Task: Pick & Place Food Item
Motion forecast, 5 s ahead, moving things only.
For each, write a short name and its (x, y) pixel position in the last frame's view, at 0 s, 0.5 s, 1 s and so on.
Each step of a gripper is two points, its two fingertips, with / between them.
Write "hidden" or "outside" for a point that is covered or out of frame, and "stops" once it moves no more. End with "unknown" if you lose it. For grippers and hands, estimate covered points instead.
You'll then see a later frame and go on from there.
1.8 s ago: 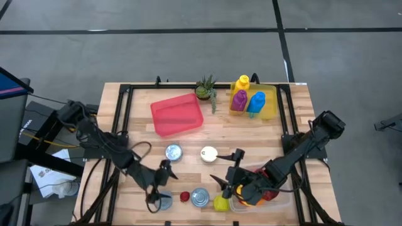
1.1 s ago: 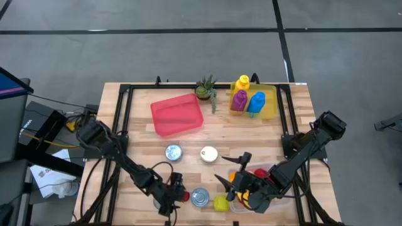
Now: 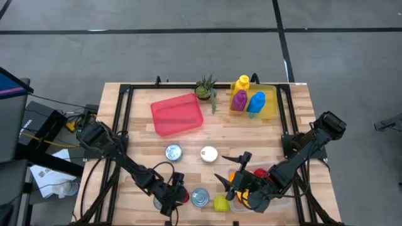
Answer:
small red fruit: (185, 196) (186, 195) (188, 188) (189, 176) (191, 171) (192, 170) (192, 170) (193, 170) (193, 170) (193, 171) (200, 175)
robot's left gripper: (187, 193)/(183, 205) (188, 192)/(186, 200) (191, 184)/(190, 192) (193, 172)/(192, 180) (194, 166)/(193, 174) (194, 165)/(194, 173) (195, 165)/(195, 172) (196, 164)/(195, 171) (195, 164)/(195, 172) (190, 164)/(188, 179) (179, 150)/(179, 168)
robot's right gripper: (215, 173)/(222, 157) (215, 174)/(222, 157) (214, 180)/(220, 163) (197, 183)/(200, 164) (195, 181)/(198, 162) (192, 176)/(195, 158) (191, 174)/(195, 157) (192, 171)/(194, 162) (193, 171)/(194, 166) (194, 174)/(194, 169) (194, 177)/(195, 172)

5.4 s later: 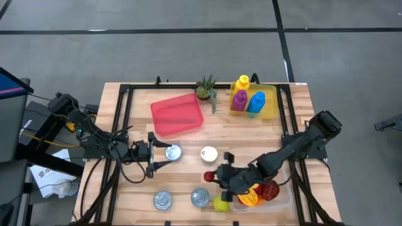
small red fruit: (209, 176) (236, 184) hidden hidden hidden hidden hidden hidden hidden hidden hidden
clear plastic tub of fruit: (259, 188) (259, 188) (259, 188) (259, 188) (258, 188) (251, 184) stops
robot's left gripper: (172, 146)/(172, 161) (172, 146)/(172, 161) (172, 146)/(172, 161) (172, 146)/(172, 161) (172, 146)/(172, 161) (172, 146)/(172, 161) (175, 154)/(173, 169) (197, 187)/(193, 203) (212, 195)/(206, 214) (215, 196)/(210, 215) (219, 198)/(214, 216)
robot's right gripper: (209, 180)/(210, 175) (239, 186)/(240, 181) (261, 191)/(263, 186) (266, 189)/(269, 182) (260, 196)/(266, 180) (245, 195)/(248, 179) (242, 178)/(247, 162) (241, 176)/(247, 160) (248, 180)/(254, 163) stops

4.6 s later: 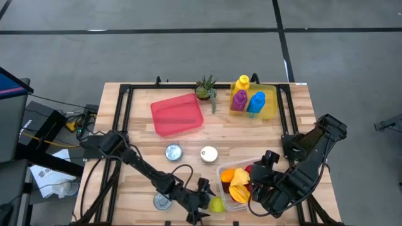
green pear: (216, 205) (217, 207) (217, 205) (214, 202) (205, 191) (194, 176) (196, 168) stops
robot's left gripper: (215, 197)/(210, 215) (219, 197)/(214, 216) (219, 198)/(216, 210) (216, 195)/(214, 208) (204, 186)/(203, 199) (192, 169)/(192, 183) (196, 160)/(195, 174) (196, 161)/(195, 175) (196, 161)/(195, 175) (196, 161)/(195, 175) (192, 159)/(190, 179)
robot's right gripper: (248, 180)/(254, 164) (248, 180)/(253, 163) (247, 180)/(253, 163) (247, 180)/(253, 163) (246, 180)/(251, 164) (227, 185)/(232, 168) (207, 183)/(212, 166) (201, 178)/(206, 161) (198, 175)/(201, 158) (197, 174)/(199, 162) (197, 175)/(199, 164)

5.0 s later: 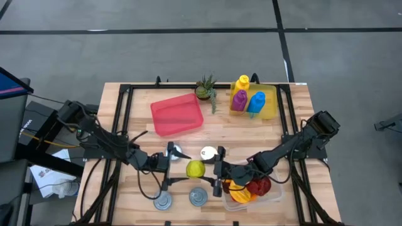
green pear: (195, 169) (200, 173) (220, 173) hidden hidden hidden hidden hidden (266, 172) stops
robot's left gripper: (192, 159)/(190, 179) (178, 152)/(178, 171) (179, 152)/(180, 170) (179, 152)/(180, 170) (179, 152)/(180, 170) (178, 152)/(179, 170) (178, 152)/(179, 170) (178, 152)/(179, 170) (178, 151)/(179, 168) stops
robot's right gripper: (197, 175)/(199, 164) (202, 179)/(203, 167) (222, 179)/(223, 167) (244, 184)/(246, 172) (255, 188)/(258, 177) (262, 182)/(265, 171) (262, 182)/(267, 166) (253, 176)/(258, 161) (228, 176)/(234, 158) (208, 188)/(212, 170) (197, 185)/(194, 165)

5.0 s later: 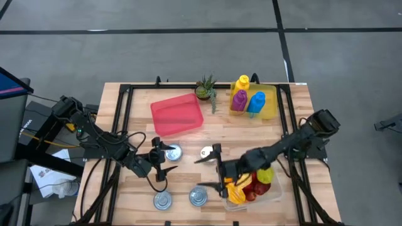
silver can: (173, 153) (173, 153) (173, 153) (174, 152) (176, 149) (174, 148) (173, 133) (171, 119) hidden hidden hidden
robot's left gripper: (175, 149)/(178, 166) (174, 144)/(178, 160) (170, 147)/(172, 161) (171, 152)/(170, 163) (172, 155)/(172, 156) (174, 156)/(174, 156) (177, 140)/(177, 140) (175, 125)/(175, 125) (173, 121)/(173, 121) (174, 123)/(174, 123) (173, 120)/(175, 125)
robot's right gripper: (197, 185)/(194, 165) (217, 158)/(217, 139) (234, 142)/(236, 124) (230, 141)/(233, 124) stops

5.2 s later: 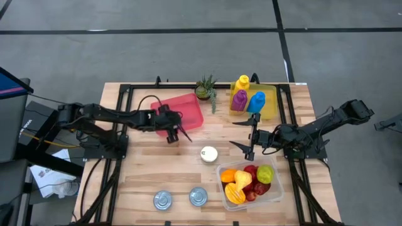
pale gold pull-tab can: (209, 155) (209, 155) (209, 155) (209, 155) (208, 153) (204, 145) (196, 131) (187, 117) (183, 110) (185, 110) (187, 112)
robot's left gripper: (177, 119)/(179, 127) (191, 150)/(188, 158) (199, 156)/(194, 165) (204, 155)/(200, 163) (204, 155)/(202, 158) (202, 152)/(202, 152) (199, 140)/(199, 140) (189, 121)/(189, 121) (186, 115)/(186, 115) (188, 115)/(188, 115) (191, 117)/(191, 117)

